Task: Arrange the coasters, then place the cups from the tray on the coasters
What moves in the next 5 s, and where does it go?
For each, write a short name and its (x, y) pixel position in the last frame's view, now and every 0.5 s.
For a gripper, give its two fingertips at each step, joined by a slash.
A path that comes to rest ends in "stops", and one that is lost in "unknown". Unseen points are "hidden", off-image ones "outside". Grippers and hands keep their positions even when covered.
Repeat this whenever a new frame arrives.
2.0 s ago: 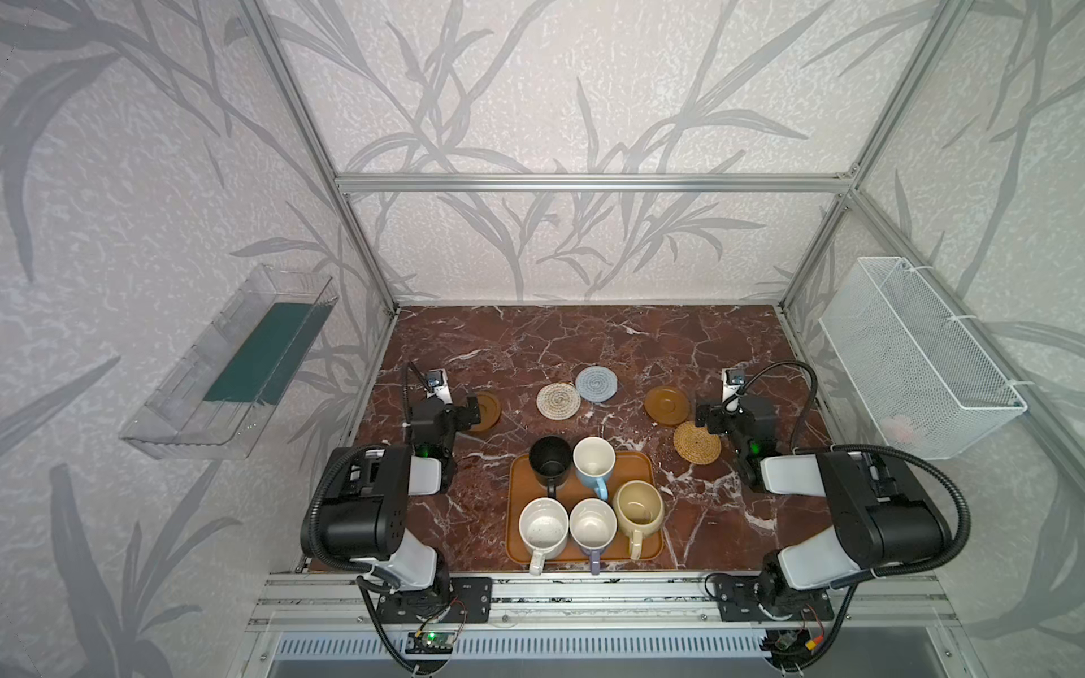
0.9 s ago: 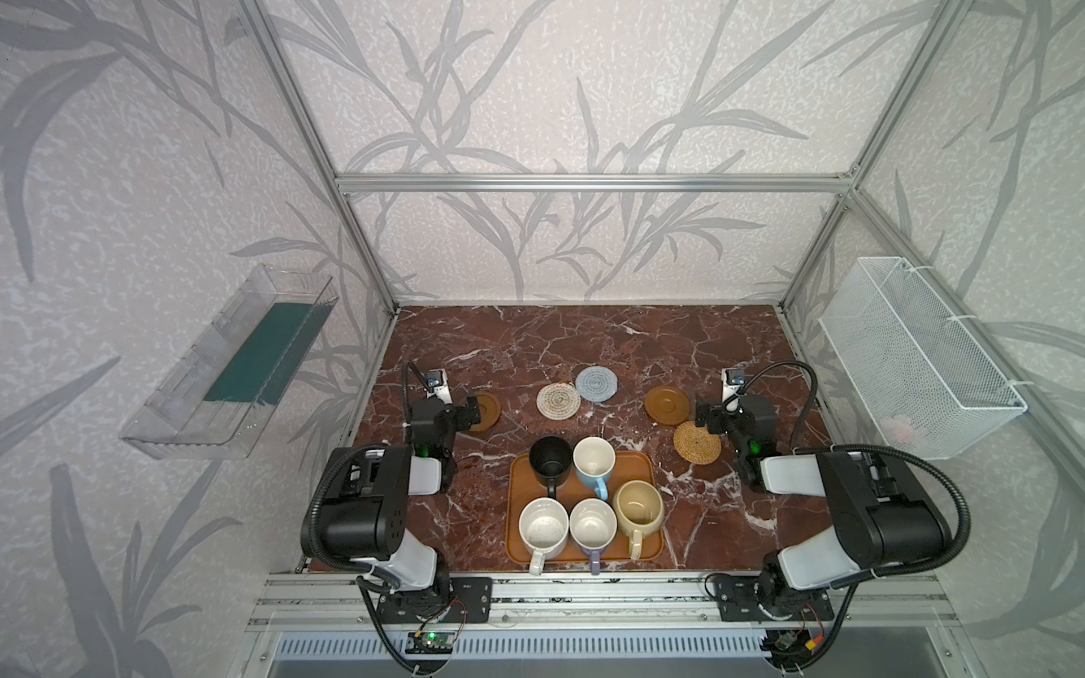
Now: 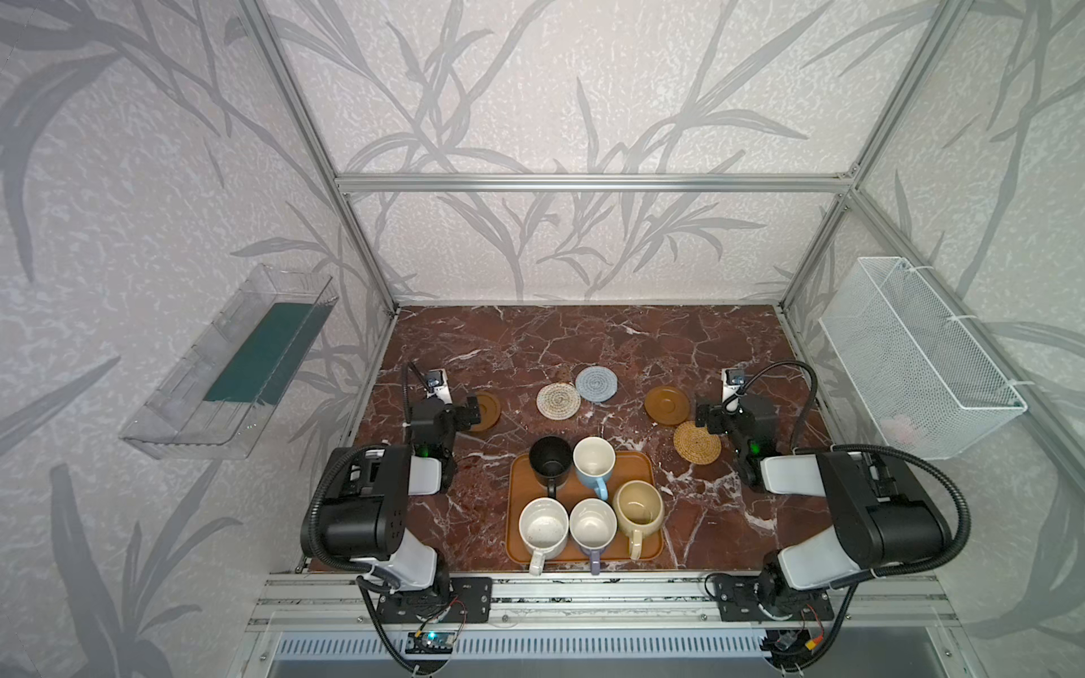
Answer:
robot's left gripper: (428, 396)/(470, 392) (428, 396)/(469, 391) (408, 374)/(453, 364) (435, 393)/(470, 372) (447, 427)/(478, 405) (453, 421)/(476, 406) (455, 425)/(473, 415) (473, 417)/(488, 410) (472, 414)/(489, 406) (464, 393)/(491, 382) (531, 370)/(556, 370)
robot's right gripper: (698, 396)/(740, 393) (699, 396)/(740, 394) (704, 374)/(747, 373) (665, 371)/(704, 363) (626, 371)/(661, 360) (620, 384)/(653, 369) (620, 389)/(652, 372) (622, 392)/(654, 373) (624, 394)/(655, 375) (626, 394)/(659, 378) (622, 381)/(657, 372)

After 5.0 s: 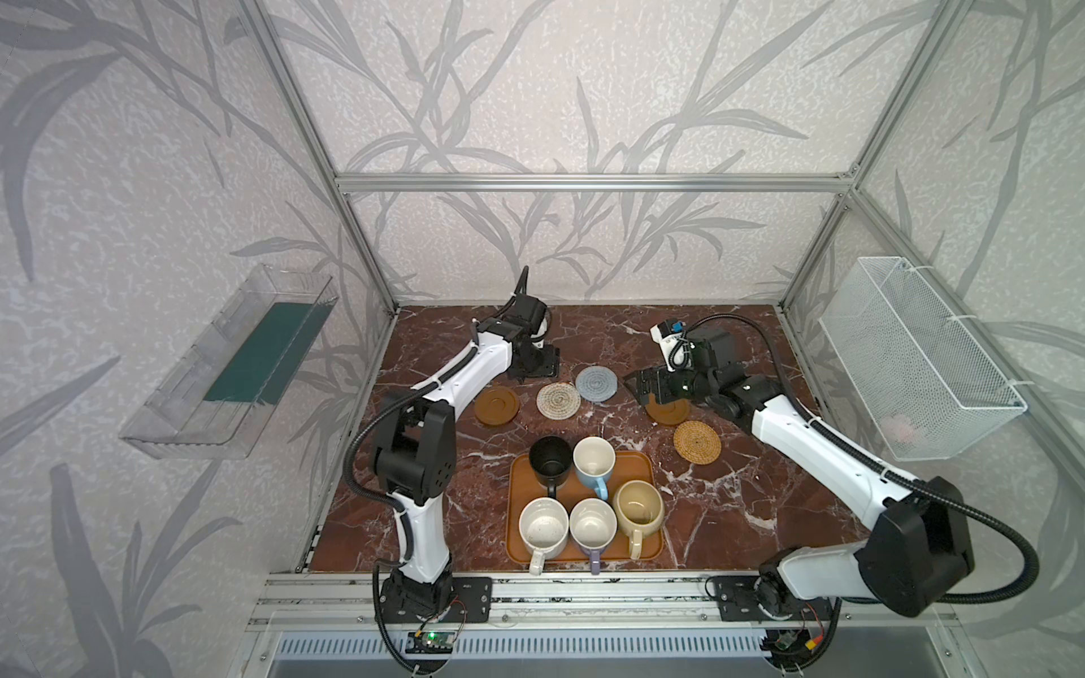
robot's left gripper: (531, 370)/(556, 370) (544, 383)/(564, 386) (540, 391)/(557, 395) (531, 391)/(545, 393) (525, 389)/(544, 391) (514, 369)/(554, 364) (528, 384)/(562, 370) stops
robot's right gripper: (622, 381)/(657, 372) (620, 381)/(655, 377) (621, 387)/(655, 384) (620, 393)/(654, 391) (619, 393)/(653, 391) (609, 382)/(642, 378) (597, 385)/(627, 379) (595, 381)/(620, 374) (595, 389)/(614, 383) (596, 401)/(614, 393) (598, 406)/(616, 399)

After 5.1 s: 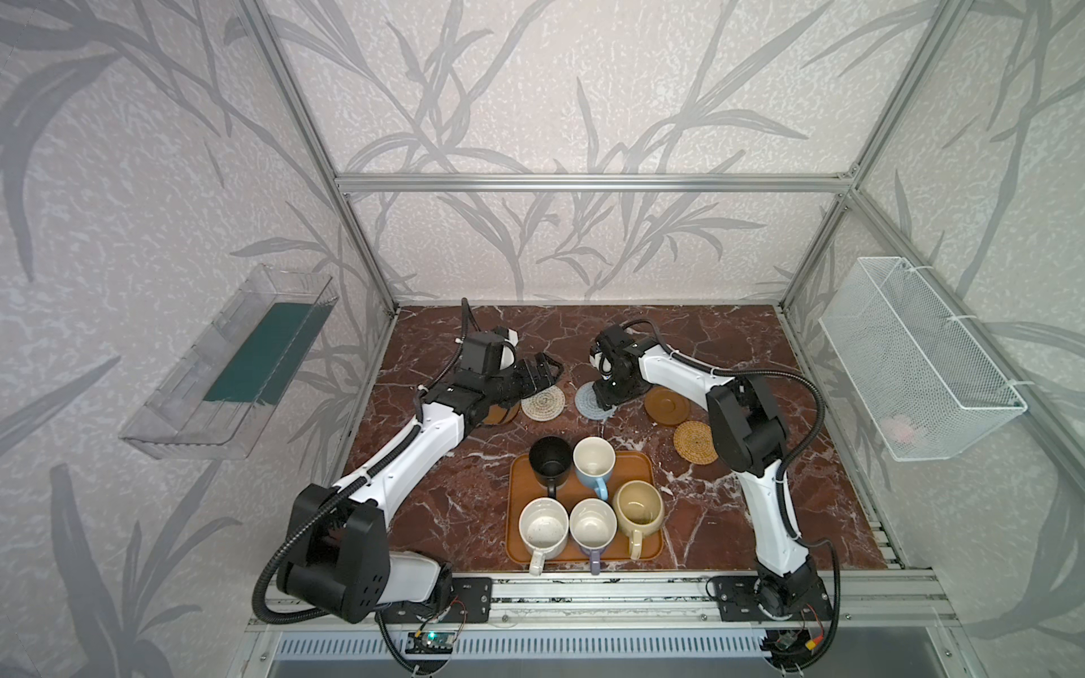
robot's left gripper: (532, 385)/(562, 368) (532, 385)/(563, 368) (531, 385)/(562, 368) (542, 381)/(573, 365) (573, 382)/(606, 371) (586, 388)/(620, 379) stops
robot's right gripper: (598, 406)/(616, 399) (598, 409)/(619, 401) (601, 394)/(637, 380) (631, 399)/(673, 390) (645, 396)/(686, 397) (644, 415)/(673, 417) (640, 410)/(663, 411) (638, 405)/(657, 406) (627, 401)/(643, 401) stops

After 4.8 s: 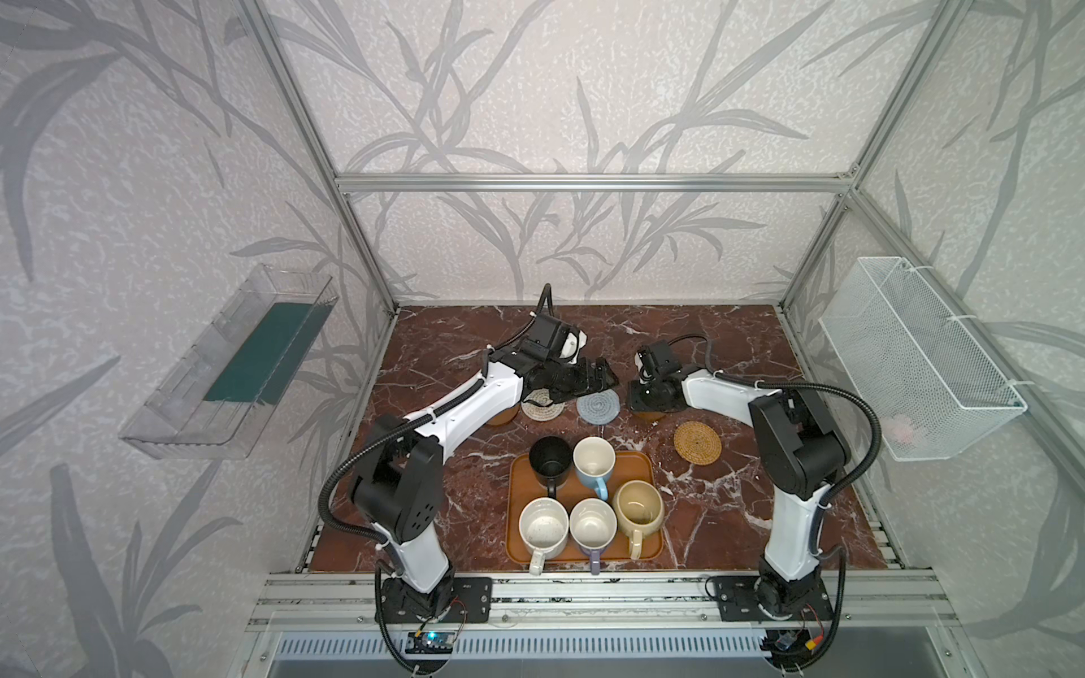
tan wicker coaster: (697, 442) (697, 442) (697, 442) (697, 442) (697, 442) (697, 442) (697, 442) (697, 438) (697, 427) (697, 415) (697, 410)
robot's left gripper: (585, 392)/(619, 383) (585, 392)/(618, 382) (585, 389)/(618, 378) (604, 395)/(641, 390) (616, 394)/(654, 395) (617, 398)/(656, 402) (617, 398)/(656, 401) (615, 402)/(653, 405) (610, 402)/(649, 405) stops
robot's right gripper: (624, 402)/(640, 403) (625, 409)/(644, 409) (627, 394)/(665, 393) (667, 413)/(709, 412) (692, 434)/(727, 440) (694, 446)/(715, 449) (690, 448)/(710, 449) (689, 446)/(709, 447) (688, 427)/(707, 428) (691, 413)/(710, 415) (690, 412)/(712, 413)

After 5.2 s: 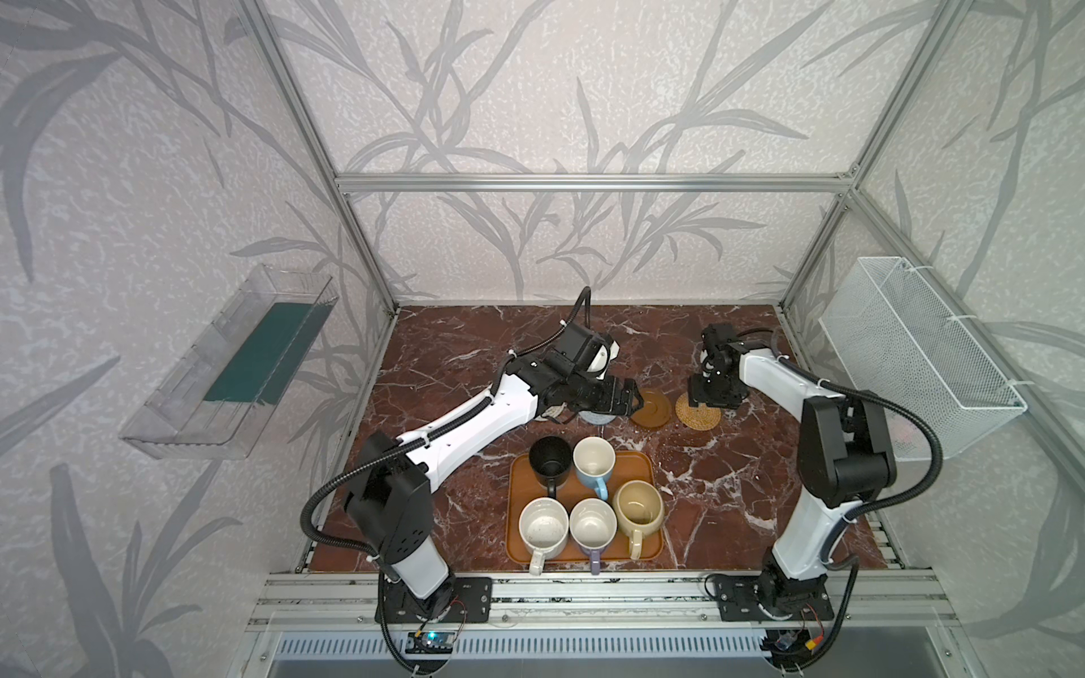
black mug: (549, 459) (549, 459) (549, 459) (549, 459) (549, 459) hidden hidden hidden hidden (536, 414) (519, 399)
robot's left gripper: (604, 401)/(642, 403) (580, 390)/(622, 393) (547, 434)/(586, 437) (533, 464)/(569, 470) (533, 472)/(562, 478) (536, 480)/(561, 486) (536, 479)/(557, 484) (544, 477)/(553, 479) (540, 475)/(546, 476) (530, 446)/(537, 447) (507, 410)/(514, 410)
robot's right gripper: (690, 403)/(717, 405) (676, 392)/(719, 392) (647, 425)/(684, 418) (623, 442)/(658, 430) (621, 439)/(658, 428) (620, 435)/(656, 425) (620, 435)/(656, 425) (620, 435)/(658, 425) (620, 434)/(657, 424) (602, 440)/(637, 428) (565, 428)/(600, 413)

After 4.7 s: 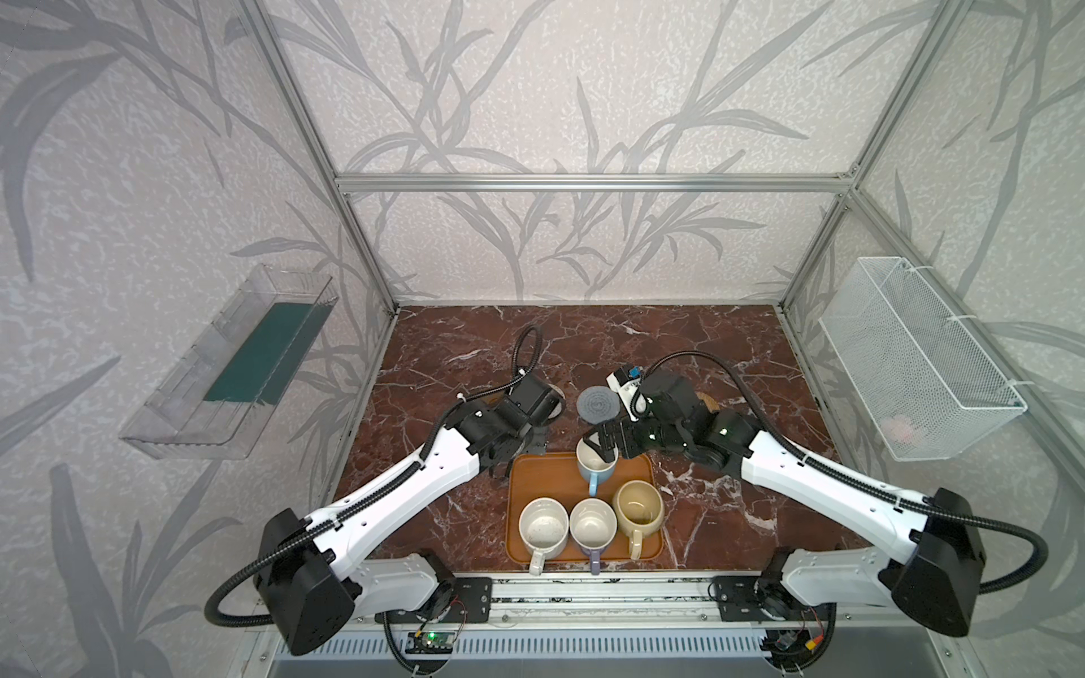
black mug: (536, 414) (507, 390) (499, 385) stops
robot's left gripper: (522, 429)/(529, 430) (500, 404)/(507, 403) (489, 403)/(496, 403) (487, 410)/(493, 410) (488, 415)/(494, 415) (489, 414)/(496, 413) (484, 416)/(502, 414) (467, 419)/(508, 413) (475, 405)/(518, 394) (507, 406)/(544, 396) (527, 437)/(561, 429)
robot's right gripper: (584, 438)/(619, 424) (561, 428)/(596, 412) (540, 425)/(575, 411) (537, 426)/(573, 413) (538, 428)/(574, 415) (539, 430)/(575, 416) (539, 429)/(575, 416) (551, 427)/(589, 413) (583, 422)/(623, 408) (626, 442)/(668, 427) (618, 468)/(659, 453)

